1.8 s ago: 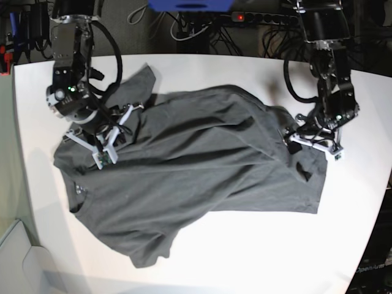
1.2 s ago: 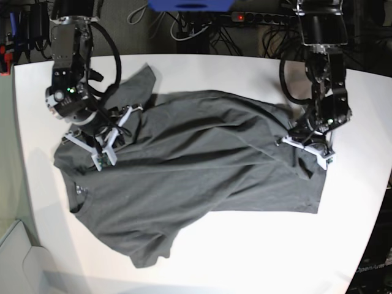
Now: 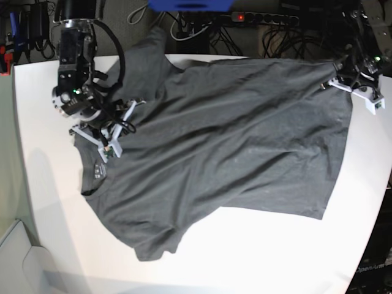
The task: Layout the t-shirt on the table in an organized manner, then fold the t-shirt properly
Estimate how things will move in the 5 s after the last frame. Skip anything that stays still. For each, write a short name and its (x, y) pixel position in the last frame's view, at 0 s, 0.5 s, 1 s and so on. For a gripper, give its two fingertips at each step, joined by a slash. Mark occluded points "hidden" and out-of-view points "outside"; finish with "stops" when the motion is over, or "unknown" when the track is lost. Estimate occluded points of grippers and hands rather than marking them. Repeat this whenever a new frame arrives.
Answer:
gray t-shirt: (204, 143) (201, 143) (199, 143) (196, 143) (196, 143) (202, 143) (203, 143) (205, 143) (202, 144) (199, 145) (197, 146)
robot's left gripper: (344, 80)/(343, 81) (353, 74)/(332, 84) (350, 136)/(332, 150) (328, 185)/(328, 185) (321, 186)/(321, 186) (355, 182)/(355, 182) (337, 198)/(337, 198) (349, 146)/(349, 146) (354, 116)/(354, 116) (347, 97)/(347, 97) (326, 93)/(326, 93)
robot's right gripper: (129, 133)/(124, 134) (118, 136)/(114, 137) (95, 145)/(90, 146) (96, 151)/(91, 152) (96, 151)/(91, 152) (95, 151)/(91, 151) (136, 193)/(131, 195) (148, 208)/(144, 209) (116, 203)/(112, 204) (79, 218)/(75, 217) (106, 200)/(101, 200)

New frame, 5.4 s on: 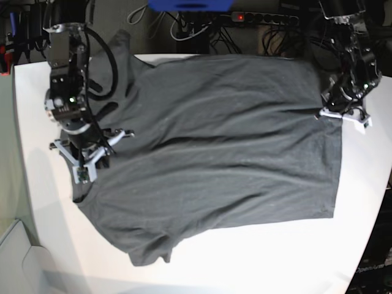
gray t-shirt: (196, 147) (197, 151) (197, 151) (197, 152) (197, 152) (198, 152) (199, 152) (200, 151) stops
robot's left gripper: (328, 106)/(328, 106) (333, 129)/(333, 129) (332, 122)/(309, 128) (361, 86)/(329, 100) (363, 77)/(333, 91) (363, 80)/(334, 95) (345, 94)/(341, 95) stops
robot's right gripper: (108, 167)/(103, 168) (93, 115)/(88, 116) (108, 106)/(91, 112) (110, 103)/(92, 110) (109, 104)/(92, 111) (107, 104)/(90, 111) (98, 97)/(81, 102) (117, 78)/(100, 86) (123, 83)/(106, 90) (121, 87)/(105, 94) (137, 90)/(136, 90)

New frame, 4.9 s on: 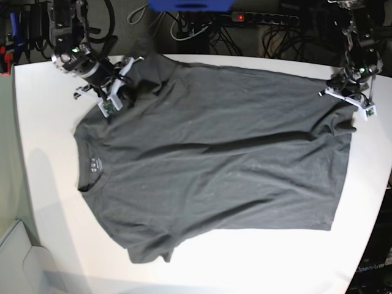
gray t-shirt: (202, 153) (203, 155) (209, 163) (215, 168) (216, 167) (216, 167) (216, 167) (216, 167) (215, 167) (214, 168) (209, 177)
robot's left gripper: (345, 92)/(342, 93) (349, 111)/(346, 112) (378, 141)/(375, 142) (389, 187)/(386, 189) (310, 105)/(285, 115) (292, 72)/(260, 87) (291, 74)/(259, 89) (279, 81)/(272, 84) (274, 80)/(273, 81) (290, 91)/(289, 91) (327, 110)/(326, 110)
robot's right gripper: (133, 91)/(132, 91) (124, 107)/(123, 108) (94, 140)/(93, 140) (50, 190)/(49, 190) (67, 179)/(66, 179) (70, 178)/(68, 178) (69, 178)/(68, 178) (75, 179)/(74, 179) (80, 179)/(79, 180) (82, 180)/(81, 181) (79, 167)/(78, 168)

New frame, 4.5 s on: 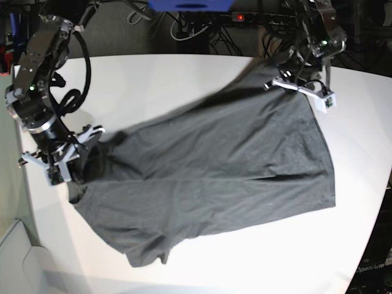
gray t-shirt: (214, 168) (209, 177) (203, 186) (199, 210) (202, 222) (202, 223) (189, 208) (186, 206) (186, 207) (184, 200) (182, 208)
robot's left gripper: (290, 91)/(289, 91) (327, 110)/(326, 110) (359, 144)/(359, 145) (378, 202)/(377, 203) (386, 240)/(385, 241) outside outside outside outside (373, 244)/(372, 244) (389, 241)/(389, 242)
robot's right gripper: (82, 180)/(81, 181) (79, 167)/(78, 168) (76, 174)/(75, 175) (65, 226)/(63, 226) (62, 250)/(61, 250) (9, 248)/(7, 248) outside outside outside outside outside

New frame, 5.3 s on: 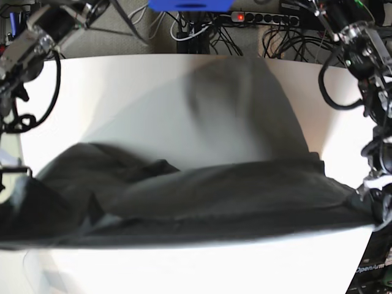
gray t-shirt: (180, 201) (184, 166) (185, 175) (187, 185) (197, 192) (202, 187) stops
robot's left gripper: (384, 219)/(383, 220) (373, 179)/(372, 180) outside (370, 238)/(369, 238) (340, 249)/(340, 250) (349, 234)/(325, 244) (337, 199)/(310, 205) (364, 152)/(330, 164) (354, 147)/(321, 158) (361, 145)/(328, 157) (356, 144)/(322, 154)
robot's right gripper: outside outside outside (21, 271)/(19, 271) (82, 280)/(81, 280) (97, 253)/(81, 256) (95, 200)/(76, 208) (85, 155)/(65, 162) (56, 147)/(37, 150) stops

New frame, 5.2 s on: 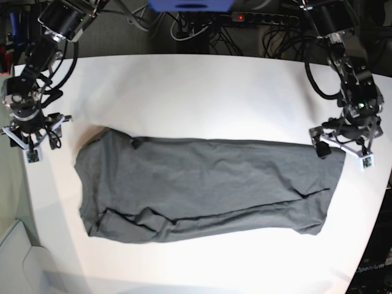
robot's left gripper: (356, 144)/(322, 155) (356, 144)/(322, 155) (354, 143)/(320, 154) (353, 142)/(320, 153) (354, 142)/(321, 153) (354, 142)/(320, 152) (353, 139)/(320, 150) (350, 139)/(317, 150) (350, 140)/(317, 150) (350, 144)/(317, 155) (362, 154)/(331, 169)

